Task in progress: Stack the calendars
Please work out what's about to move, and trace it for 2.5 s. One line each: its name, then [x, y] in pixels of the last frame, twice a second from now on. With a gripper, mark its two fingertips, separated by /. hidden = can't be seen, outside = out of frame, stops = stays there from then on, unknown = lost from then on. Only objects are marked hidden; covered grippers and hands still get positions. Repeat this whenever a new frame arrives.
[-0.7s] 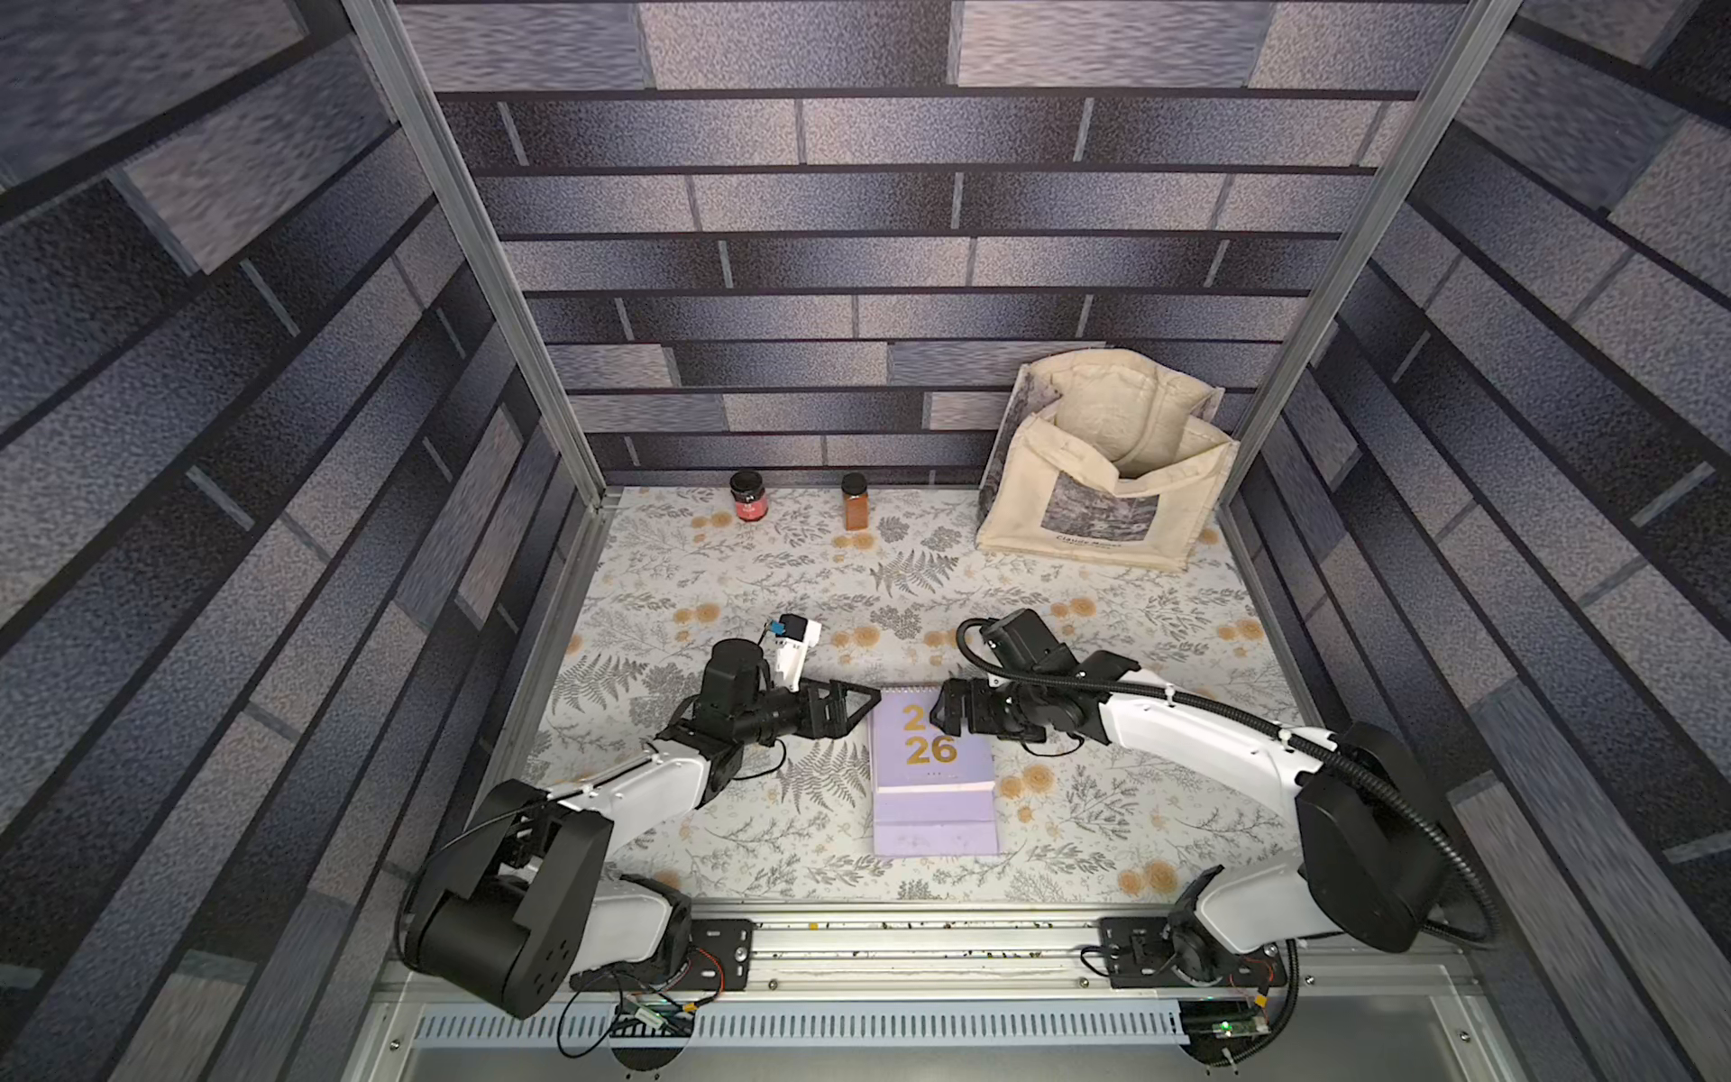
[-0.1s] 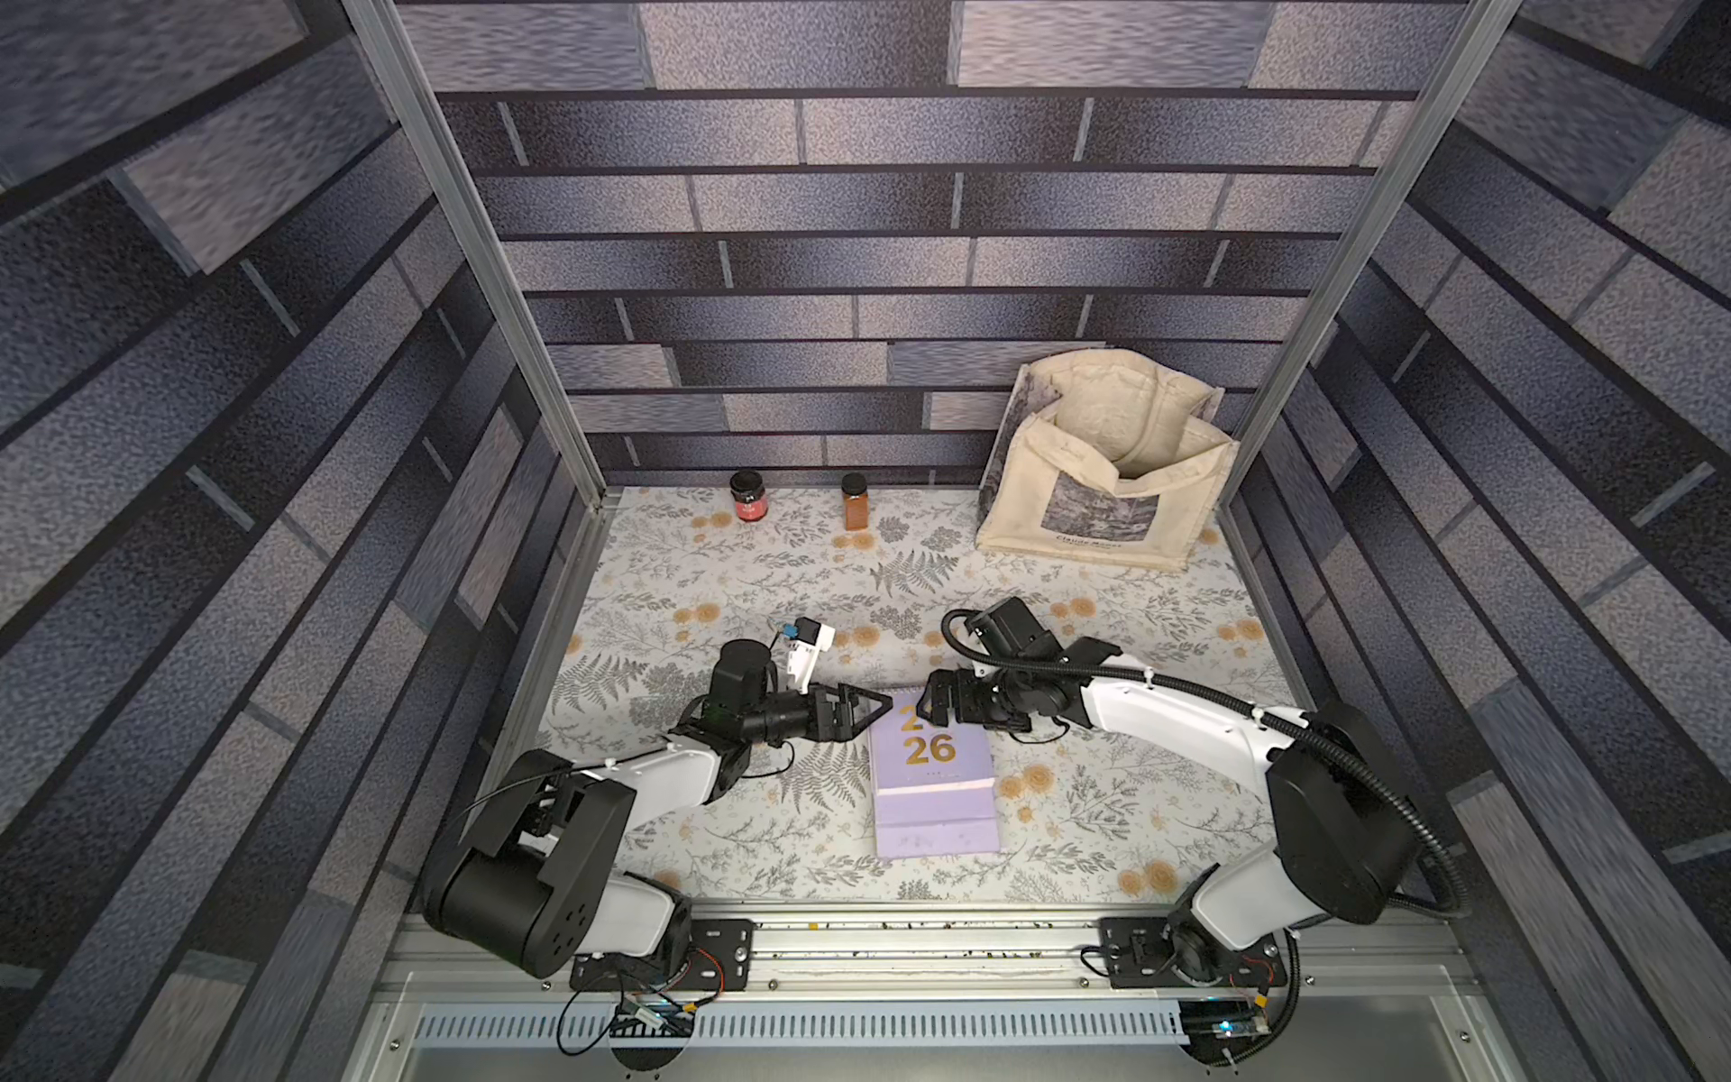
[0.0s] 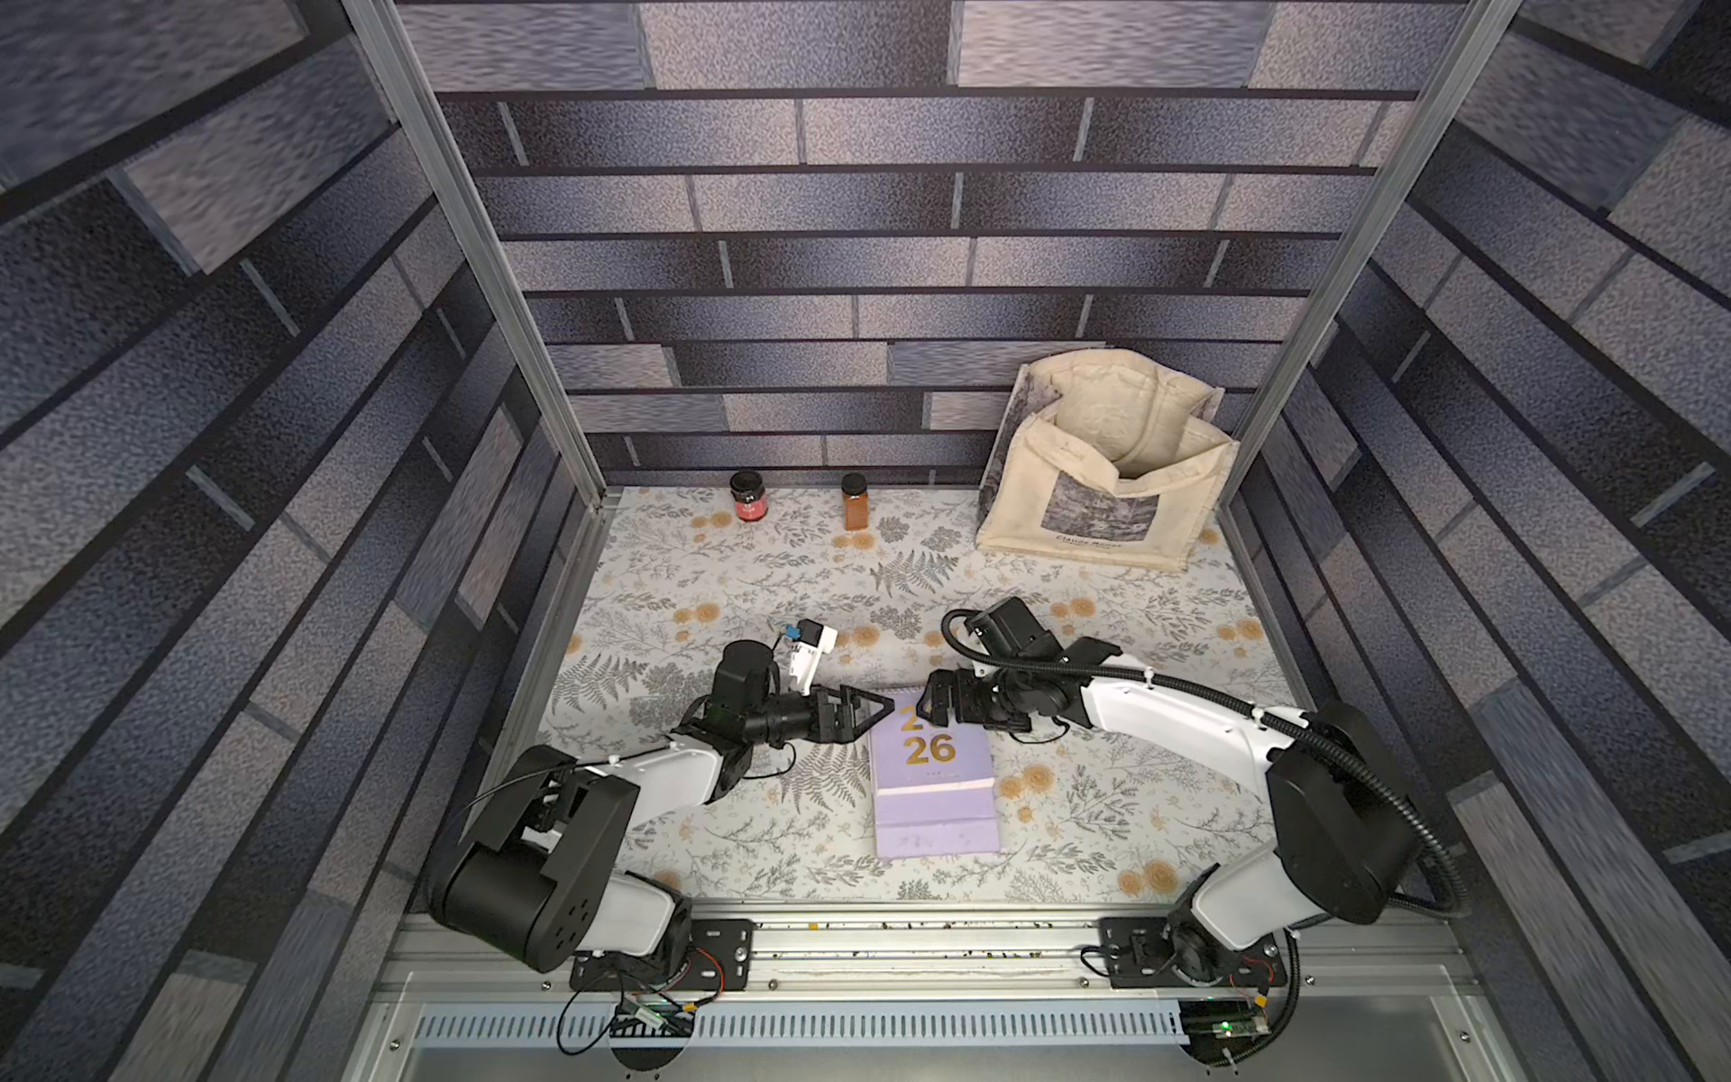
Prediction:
robot's left gripper: [859, 703]/[892, 706] [864, 710]/[897, 711] [816, 653]/[861, 659] [671, 634]/[735, 622] [636, 652]/[699, 635] [661, 635]/[722, 626]
robot's right gripper: [920, 709]/[978, 715] [919, 710]/[976, 716] [967, 675]/[1026, 680] [1065, 645]/[1133, 641] [1098, 641]/[1163, 644] [1095, 628]/[1157, 631]

